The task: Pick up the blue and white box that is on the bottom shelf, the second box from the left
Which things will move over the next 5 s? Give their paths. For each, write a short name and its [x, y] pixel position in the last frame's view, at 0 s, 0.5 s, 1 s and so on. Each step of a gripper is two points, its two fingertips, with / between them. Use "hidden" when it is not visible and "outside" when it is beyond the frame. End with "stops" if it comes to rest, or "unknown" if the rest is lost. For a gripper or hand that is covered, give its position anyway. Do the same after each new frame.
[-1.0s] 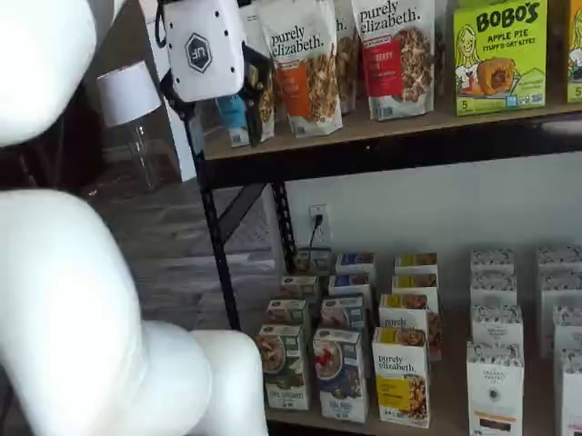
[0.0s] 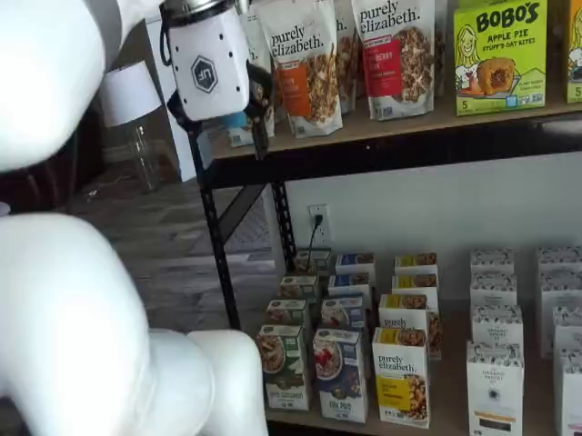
gripper: [208, 158]/[259, 150] [214, 193]/[263, 189] [233, 231]/[278, 227] [247, 261]/[291, 259] [259, 287]/[300, 287] [264, 311]/[303, 312] [269, 331]/[306, 332] [275, 339]/[311, 339] [277, 341]/[312, 342] [288, 344]/[322, 344] [297, 345]/[330, 344]

